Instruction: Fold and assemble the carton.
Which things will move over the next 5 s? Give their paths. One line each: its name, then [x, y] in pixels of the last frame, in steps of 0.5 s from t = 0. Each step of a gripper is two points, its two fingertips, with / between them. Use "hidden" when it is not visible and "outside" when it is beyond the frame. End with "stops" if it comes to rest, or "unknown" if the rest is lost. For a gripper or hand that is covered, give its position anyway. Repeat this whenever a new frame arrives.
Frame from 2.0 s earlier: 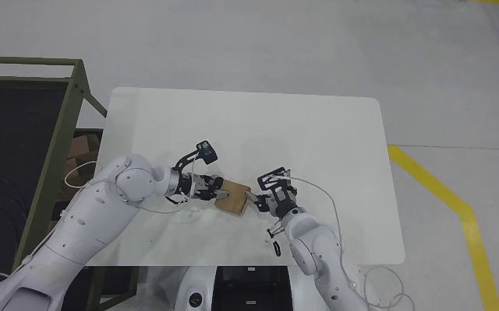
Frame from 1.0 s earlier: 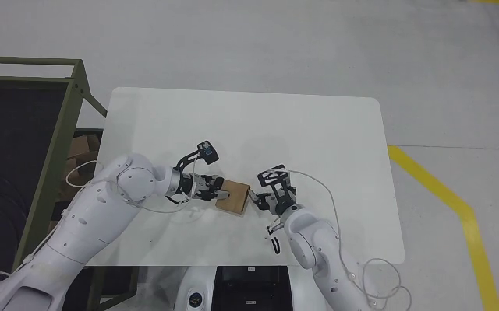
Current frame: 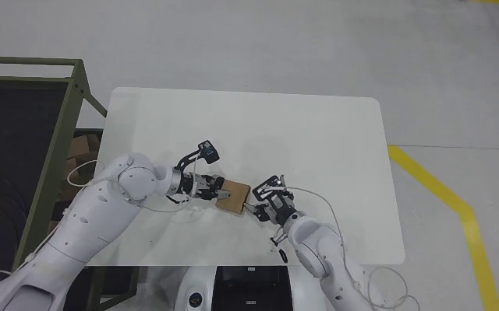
robot's left gripper: [222, 185]/[230, 197] [223, 185]/[230, 196] [223, 185]/[230, 196] [223, 185]/[230, 196] [223, 185]/[230, 196] [223, 185]/[230, 196] [223, 185]/[230, 196] [223, 185]/[230, 196] [223, 185]/[230, 196] [222, 182]/[231, 199] [212, 173]/[227, 202]
robot's right gripper: [242, 206]/[279, 180] [239, 205]/[275, 179] [243, 203]/[281, 178] [243, 201]/[282, 177] [237, 205]/[274, 178] [237, 204]/[275, 178] [243, 198]/[282, 176] [244, 192]/[283, 173] [245, 189]/[282, 170] [245, 201]/[278, 171] [247, 207]/[279, 174]

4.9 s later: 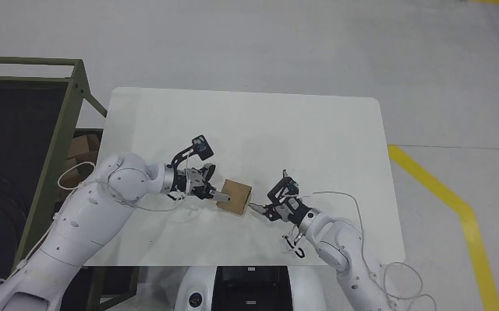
robot's left gripper: [213, 171]/[229, 201] [215, 173]/[225, 205] [216, 178]/[227, 209] [220, 179]/[230, 209] [219, 186]/[229, 204] [223, 190]/[230, 201] stops
robot's right gripper: [248, 207]/[279, 175] [244, 222]/[268, 178] [241, 225]/[262, 180] [242, 224]/[258, 181] [237, 223]/[252, 180] [234, 223]/[248, 180] [232, 223]/[246, 179] [240, 220]/[250, 175] [239, 220]/[246, 175] [234, 218]/[243, 174] [233, 218]/[241, 176]

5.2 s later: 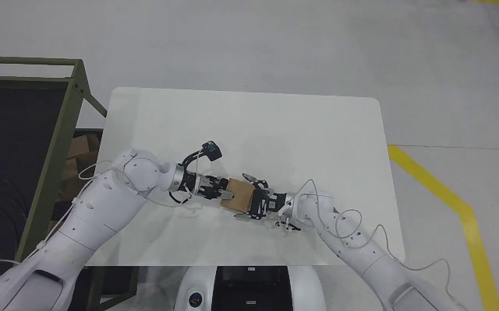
brown cardboard carton: [238, 197] [235, 195] [238, 193] [241, 190] [248, 183] [255, 169] [278, 142] [284, 138] [299, 148] [313, 158] [309, 159]
robot's left gripper: [227, 188]/[233, 198] [225, 187]/[232, 197] [224, 184]/[231, 194] [212, 175]/[218, 185] [200, 169]/[210, 191] stops
robot's right gripper: [234, 209]/[239, 183] [233, 211]/[239, 181] [234, 210]/[240, 180] [238, 205]/[246, 174] [241, 201]/[252, 169] [247, 187]/[263, 151] [263, 163]/[292, 117] [265, 156]/[306, 113] [257, 160]/[299, 124] [284, 176]/[342, 134] [293, 186]/[348, 140]

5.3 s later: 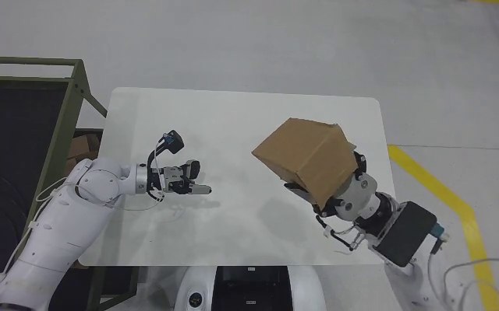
brown cardboard carton: [306, 160] [292, 158] [259, 189] [249, 183] [253, 174] [250, 172] [242, 178] [238, 183] stops
robot's right gripper: [285, 187]/[324, 132] [278, 189]/[304, 131] [255, 210]/[264, 168] [246, 199]/[254, 168] [247, 188]/[261, 162] [243, 191]/[261, 162] [240, 214]/[257, 172] [243, 207]/[263, 165] [239, 188]/[264, 149] [235, 191]/[258, 152] [237, 187]/[263, 148]

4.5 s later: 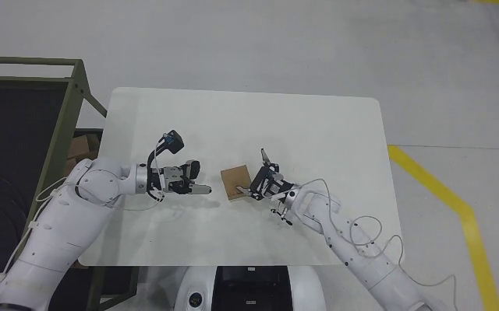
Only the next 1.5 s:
robot's left gripper: [199, 168]/[210, 192] [199, 168]/[210, 192] [201, 167]/[212, 192] [182, 149]/[209, 177]
robot's right gripper: [235, 191]/[258, 152] [237, 187]/[263, 148] [253, 180]/[286, 144] [283, 171]/[321, 144]

